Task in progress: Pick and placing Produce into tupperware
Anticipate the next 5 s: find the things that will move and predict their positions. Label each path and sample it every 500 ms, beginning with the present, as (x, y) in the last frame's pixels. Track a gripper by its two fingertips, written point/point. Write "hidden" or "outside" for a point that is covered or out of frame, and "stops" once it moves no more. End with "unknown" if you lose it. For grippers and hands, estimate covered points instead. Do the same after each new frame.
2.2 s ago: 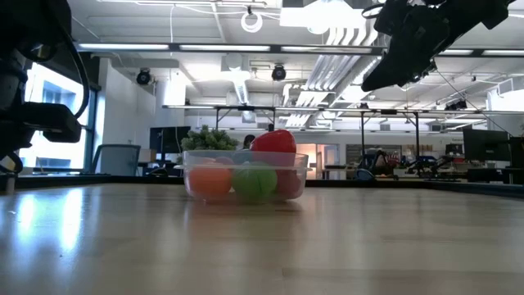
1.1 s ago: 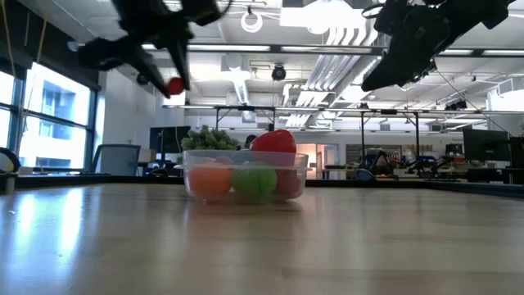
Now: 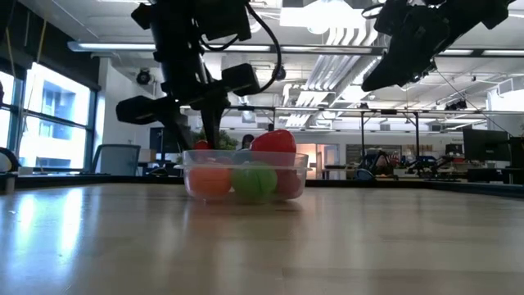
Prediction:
small red strawberry: (201, 149) (207, 166) stops
robot's left gripper: (200, 160)/(216, 156) (197, 161)/(219, 155) (197, 127)/(221, 121) (243, 97)/(256, 90) (274, 81)/(285, 70) (276, 76)/(280, 63) (235, 14)/(234, 10) outside outside outside outside
robot's right gripper: (364, 88)/(363, 90) (364, 88)/(363, 90) (364, 88)/(363, 90) (364, 88)/(363, 90) (364, 88)/(363, 90) (363, 87)/(363, 91) (367, 61)/(365, 65) (385, 26)/(384, 26) (393, 21)/(393, 21) (401, 2)/(401, 2) outside

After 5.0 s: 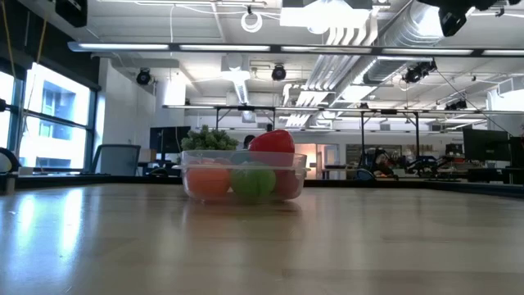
robot's left gripper: outside outside (115, 11)/(115, 11) (120, 43)/(120, 43) (125, 61)/(125, 61) stops
robot's right gripper: outside (437, 8)/(437, 8) (433, 22)/(433, 22) (434, 49)/(434, 49) (436, 67)/(436, 67) stops

